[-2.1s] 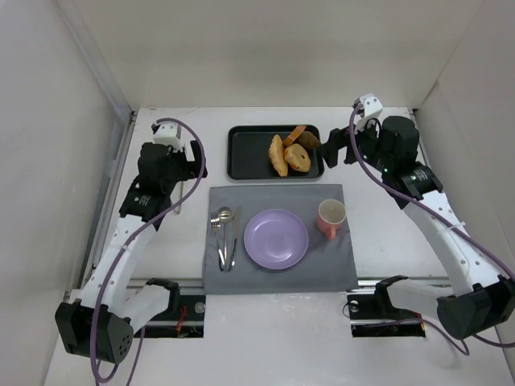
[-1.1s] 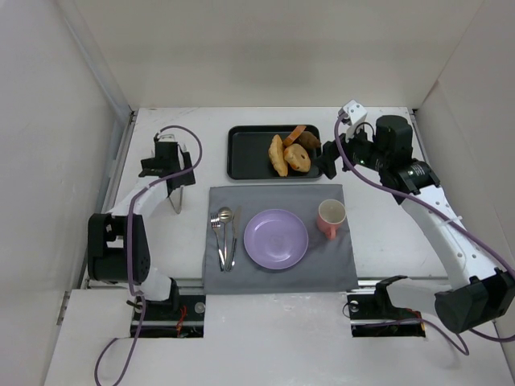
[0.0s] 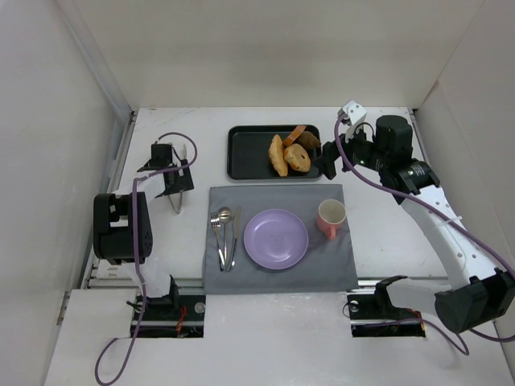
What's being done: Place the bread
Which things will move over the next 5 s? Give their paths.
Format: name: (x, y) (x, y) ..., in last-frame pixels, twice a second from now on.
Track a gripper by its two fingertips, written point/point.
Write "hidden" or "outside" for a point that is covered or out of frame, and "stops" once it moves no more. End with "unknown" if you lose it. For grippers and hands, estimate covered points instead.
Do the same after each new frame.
metal tongs: (172, 176) (172, 176) (175, 176) (174, 174) (186, 158) (233, 145) (247, 154) (251, 153) (252, 156) (253, 159) (256, 161)
robot's left gripper: (163, 193)/(187, 188) (166, 194)/(186, 190) (170, 194)/(184, 191) (174, 188)/(181, 187) (184, 169)/(192, 168) (223, 157)/(230, 158) (238, 165)/(246, 165) (239, 164)/(248, 165) (240, 167)/(249, 168) (241, 168)/(250, 169) (244, 170)/(252, 171)

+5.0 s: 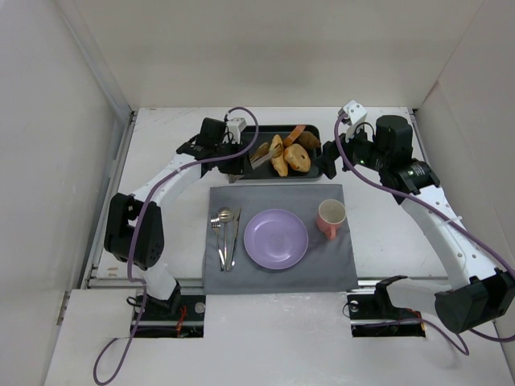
metal tongs: (256, 161) (257, 160) (255, 156) (247, 161) (250, 208) (247, 232) (249, 239) (248, 238) (244, 228) (229, 203) (190, 164)
long golden bread slice: (278, 155) (278, 155) (275, 150) (272, 152) (279, 201) (276, 231) (277, 242) (273, 242) (267, 239) (264, 238) (263, 238)
small orange-crusted bread slice: (295, 135) (293, 134) (291, 136) (288, 143) stops
robot's left gripper: (244, 170)/(252, 171) (247, 169)/(254, 170) (245, 170)/(252, 170) (235, 163)/(242, 164) (236, 219)/(242, 221) (232, 240)/(238, 243) (234, 247)/(241, 251) (231, 246)/(240, 250) (229, 239)/(238, 243) (220, 216)/(228, 219) (188, 181)/(196, 180)

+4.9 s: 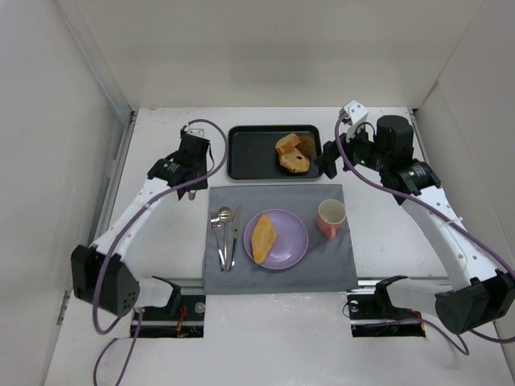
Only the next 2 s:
metal tongs: (193, 165) (171, 157) (167, 162) (172, 172) (174, 175)
robot's left gripper: (190, 182)/(199, 182) (166, 172)/(174, 170) (166, 179)/(176, 177) (169, 192)/(183, 189) (164, 191)/(191, 186)

